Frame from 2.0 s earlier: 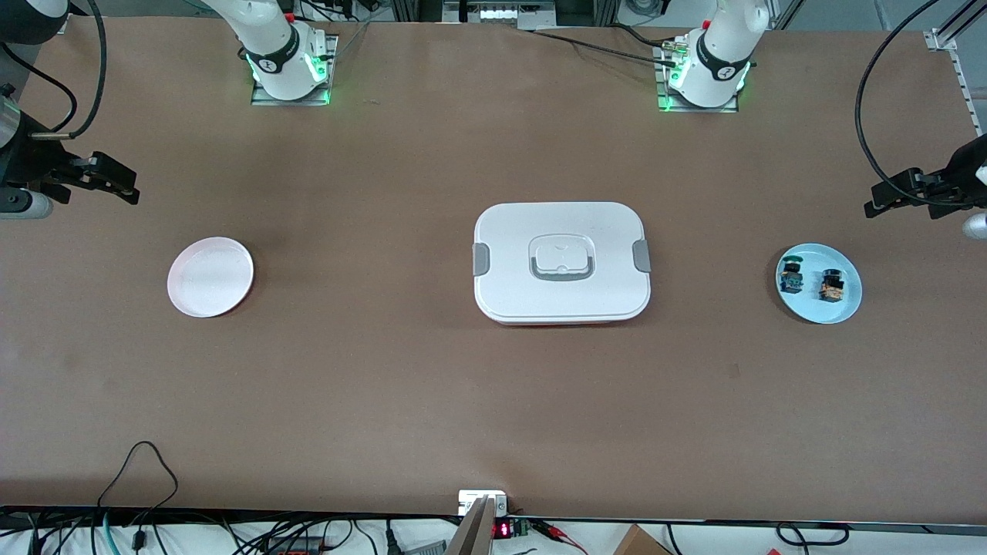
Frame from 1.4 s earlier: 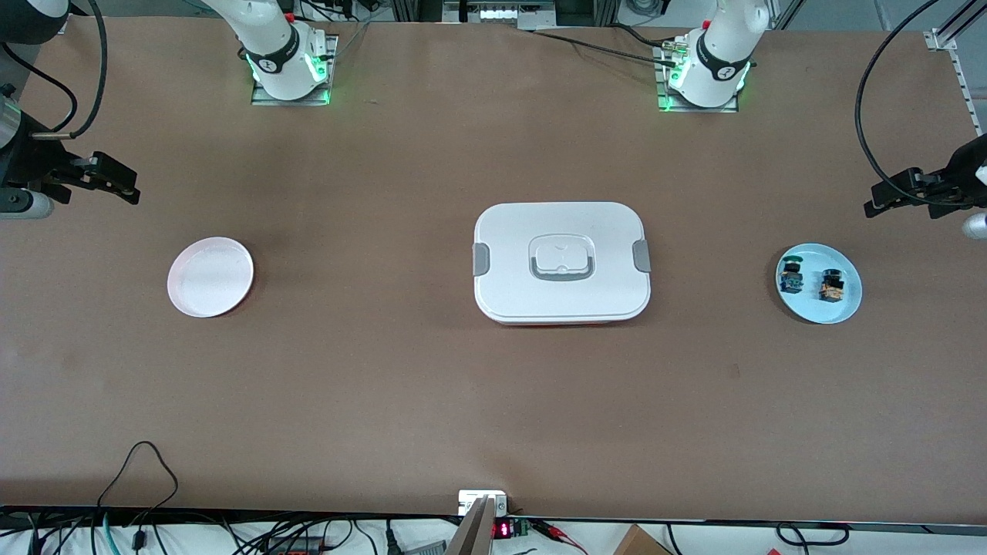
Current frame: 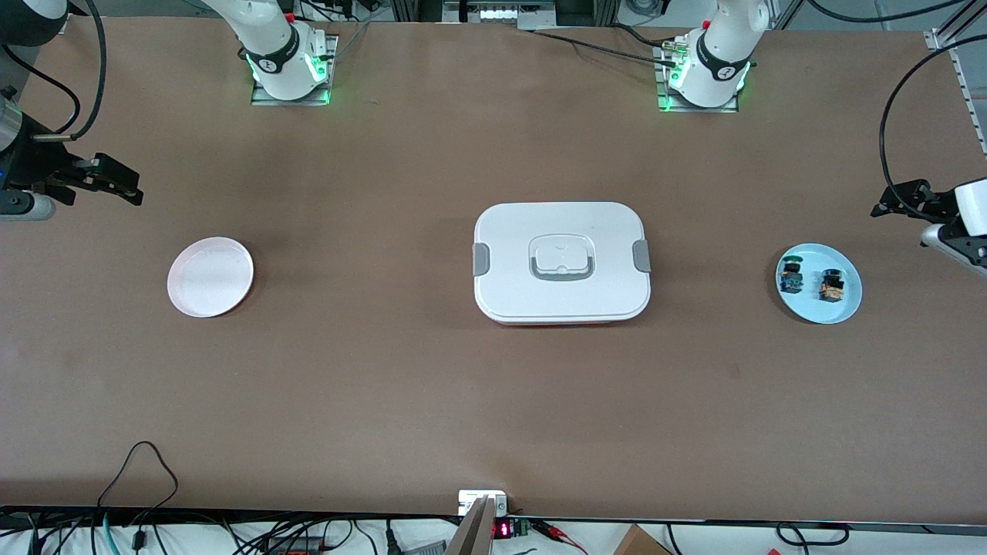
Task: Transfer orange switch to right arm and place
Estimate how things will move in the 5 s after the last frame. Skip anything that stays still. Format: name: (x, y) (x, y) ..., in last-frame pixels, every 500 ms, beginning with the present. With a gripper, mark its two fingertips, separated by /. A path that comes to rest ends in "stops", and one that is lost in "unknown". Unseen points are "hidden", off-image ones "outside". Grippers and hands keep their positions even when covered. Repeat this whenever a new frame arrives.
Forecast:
orange and black switch: (831, 285) (831, 285) (831, 285) (831, 285) (831, 285) (831, 285) (831, 285) (835, 288) (858, 288) (873, 269) (817, 237)
robot's left gripper: (875, 213)/(920, 241) (869, 235)/(893, 277) (855, 248)/(861, 291) (850, 262)/(848, 300) (839, 267)/(837, 304) (834, 267)/(834, 304) (830, 272)/(830, 304) (831, 277)/(830, 304) (852, 277)/(849, 307) (875, 254)/(869, 287) (815, 219)/(809, 254)
robot's right gripper: (75, 199)/(137, 200) (67, 199)/(131, 200) (64, 199)/(128, 200) (62, 199)/(126, 200) (64, 200)/(127, 201) (67, 202)/(130, 203) (67, 202)/(130, 203) (68, 203)/(131, 204) (65, 203)/(128, 204) (78, 200)/(138, 200) (139, 201)/(188, 194)

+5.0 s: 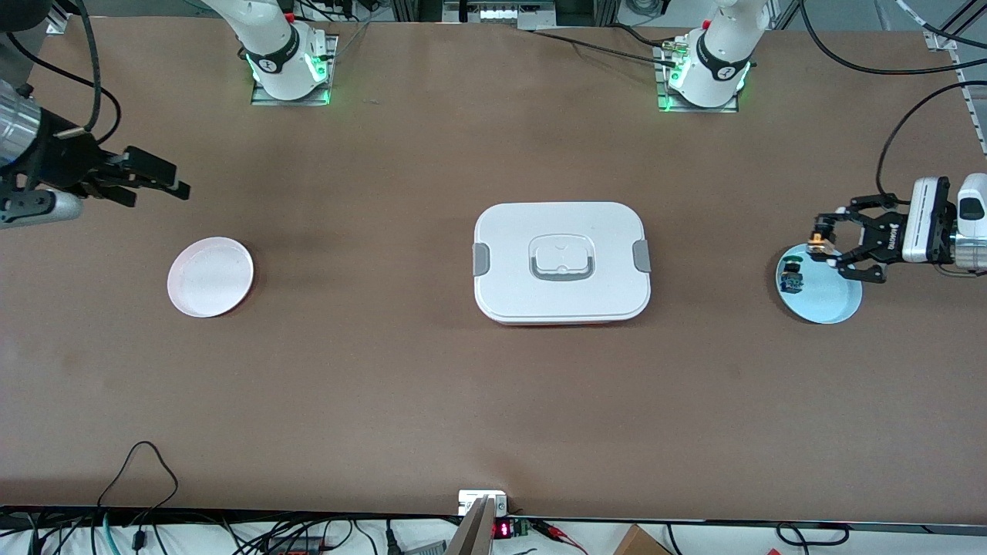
orange and black switch: (820, 237) (759, 227) (682, 223) (628, 200) (603, 170) (598, 160) (597, 160) (597, 161) (595, 163) (573, 162) (576, 165)
robot's left gripper: (818, 221)/(812, 256) (754, 205)/(748, 246) (684, 202)/(676, 246) (599, 177)/(593, 224) (596, 140)/(593, 187) (592, 138)/(591, 186) (590, 139)/(589, 186) (590, 139)/(589, 187) (588, 142)/(588, 190) (565, 143)/(567, 190) (567, 146)/(569, 193)
robot's right gripper: (135, 201)/(185, 194) (219, 204)/(252, 190) (296, 188)/(308, 168) (370, 183)/(366, 165) (447, 194)/(442, 181) (518, 184)/(514, 177) (557, 174)/(563, 164) (575, 167)/(584, 154) (576, 173)/(583, 159) (579, 183)/(586, 167) (580, 184)/(587, 168)

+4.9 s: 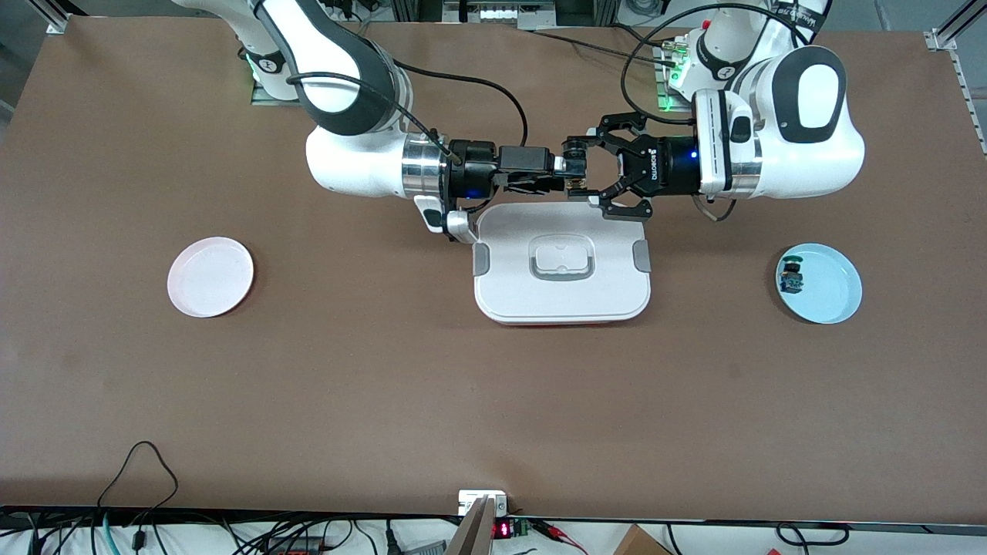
orange and black switch: (575, 165) (577, 165) (577, 165) (572, 166) (499, 197) (422, 219) (340, 225) hidden hidden hidden hidden
robot's left gripper: (567, 146)/(569, 193) (567, 145)/(569, 193) (570, 141)/(572, 197) (656, 179)/(665, 240) (810, 217)/(820, 269) (874, 247)/(884, 297) (918, 233)/(924, 289) (903, 222)/(911, 283) (930, 234)/(984, 296) (890, 214)/(954, 262) (882, 199)/(951, 220)
robot's right gripper: (579, 184)/(587, 168) (590, 180)/(594, 172) (590, 180)/(594, 171) (587, 181)/(590, 173) (526, 206)/(529, 196) (426, 232)/(426, 225) (352, 237)/(357, 230) (285, 236)/(298, 224) (216, 260)/(228, 244) (185, 278)/(190, 259) (193, 280)/(196, 263)

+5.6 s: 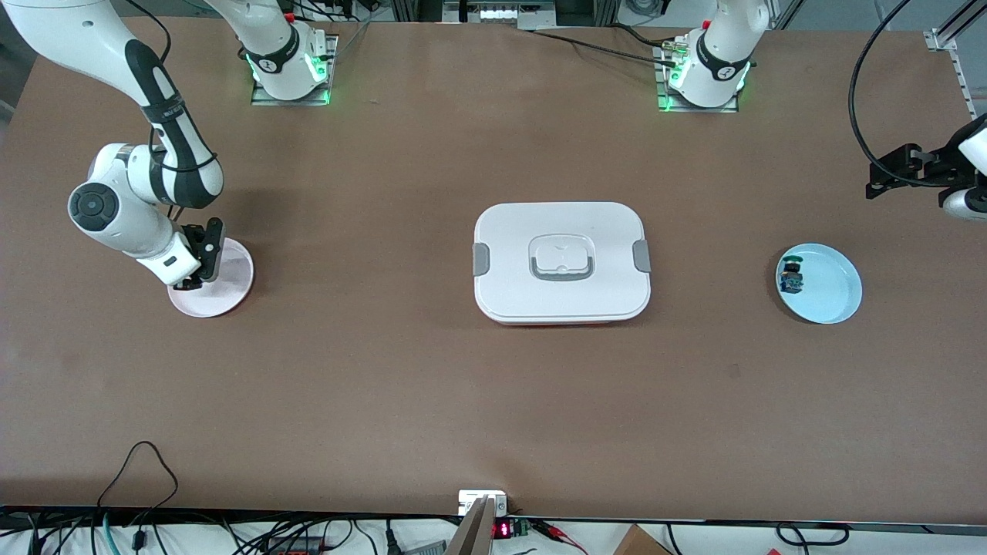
robot's left gripper: (870, 193)/(937, 201) (870, 197)/(936, 204) (889, 209)/(952, 213) stops
robot's right gripper: (206, 278)/(209, 262) (212, 280)/(216, 264) (211, 285)/(216, 267) (200, 296)/(211, 259) (190, 296)/(210, 257) (176, 283)/(210, 249) (176, 236)/(218, 218) (140, 199)/(194, 188) (92, 207)/(151, 208) (99, 218)/(158, 218) (93, 207)/(153, 207)

